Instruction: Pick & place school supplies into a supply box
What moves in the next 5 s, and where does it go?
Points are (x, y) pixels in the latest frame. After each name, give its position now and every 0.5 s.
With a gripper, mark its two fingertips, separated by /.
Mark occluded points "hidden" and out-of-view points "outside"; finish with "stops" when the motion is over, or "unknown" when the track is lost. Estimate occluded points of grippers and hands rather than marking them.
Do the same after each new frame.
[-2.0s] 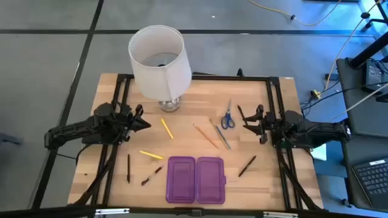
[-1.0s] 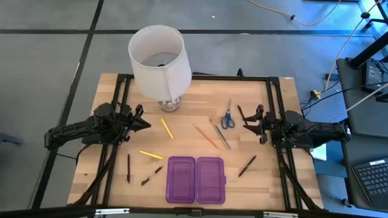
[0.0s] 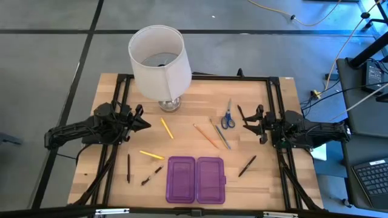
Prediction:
robot's left gripper: (151, 126)/(151, 126) (151, 126)/(151, 126) (151, 126)/(151, 126) (151, 126)/(151, 126) (151, 126)/(151, 126) (151, 126)/(151, 126) (151, 123)/(150, 125) (152, 118)/(150, 123) stops

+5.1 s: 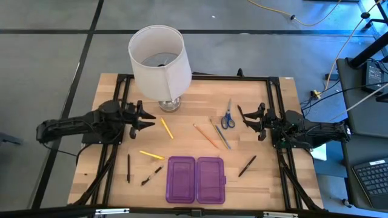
black pen: (129, 168) (129, 168) (129, 168) (129, 168) (129, 168) (129, 168) hidden hidden hidden (175, 155) (181, 163)
robot's left gripper: (156, 119)/(155, 124) (157, 126)/(158, 130) (133, 151)/(137, 153) (129, 164)/(135, 164) (129, 176)/(134, 177) (128, 175)/(133, 176) (129, 174)/(133, 176) (132, 173)/(133, 174) (145, 163)/(145, 164) (174, 160)/(174, 161) (179, 171)/(180, 171)

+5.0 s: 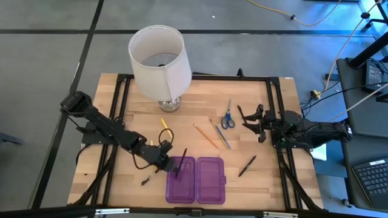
black pen: (181, 163) (181, 174) (182, 177) stops
robot's left gripper: (179, 171)/(180, 171) (181, 182)/(182, 182) (181, 184)/(182, 184) (178, 187)/(181, 187) (158, 169)/(161, 169) (151, 164)/(155, 164) (153, 161)/(156, 161) stops

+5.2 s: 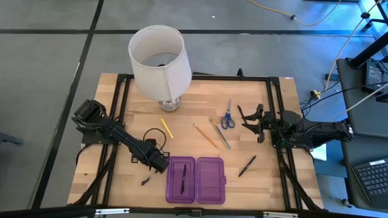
yellow marker: hidden hidden (181, 157) (181, 167) (181, 176) stops
robot's left gripper: (152, 160)/(155, 160) (154, 159)/(155, 159) (180, 164)/(181, 164) (182, 176)/(183, 176) (180, 182)/(182, 182) (179, 183)/(183, 182) (179, 182)/(184, 183) (173, 180)/(177, 182) (146, 178)/(150, 179) (145, 178)/(150, 181) (143, 180)/(150, 183)

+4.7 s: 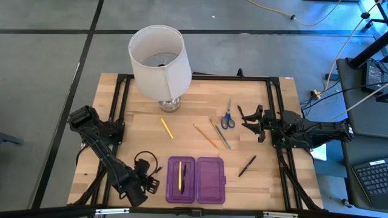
black and clear pen: (152, 176) (152, 176) (152, 176) hidden (168, 177) (174, 178) (175, 178) (174, 178) stops
robot's left gripper: (145, 178)/(152, 182) (142, 179)/(149, 183) (145, 179)/(149, 181) (146, 178)/(147, 179) (169, 184)/(169, 184) (175, 183)/(176, 183) (178, 181)/(179, 181) (177, 184)/(178, 184) (176, 177)/(180, 179) (161, 142)/(165, 146) (186, 168)/(187, 173)
robot's right gripper: (242, 124)/(242, 119) (242, 124)/(241, 119) (242, 124)/(241, 119) (242, 124)/(241, 119) (242, 124)/(241, 119) (242, 124)/(241, 119) (242, 124)/(241, 119) (242, 124)/(241, 119) (242, 124)/(242, 119) (242, 119)/(242, 115) (233, 120)/(234, 115)

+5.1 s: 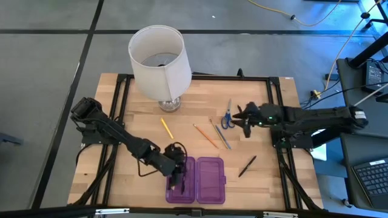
black pen: (247, 166) (247, 166) (247, 166) (247, 166) hidden (231, 167) (205, 171) (190, 174) (187, 175) stops
robot's left gripper: (186, 165)/(187, 170) (176, 150)/(176, 156) (171, 153)/(171, 158) stops
robot's right gripper: (230, 122)/(232, 118) (242, 138)/(244, 133) (251, 159)/(251, 153) (251, 165)/(249, 159) (251, 165)/(250, 163) (247, 165)/(246, 164) (208, 166)/(208, 165) (188, 173)/(187, 173) (187, 170)/(186, 170) (186, 167)/(185, 167) (185, 170)/(181, 169)

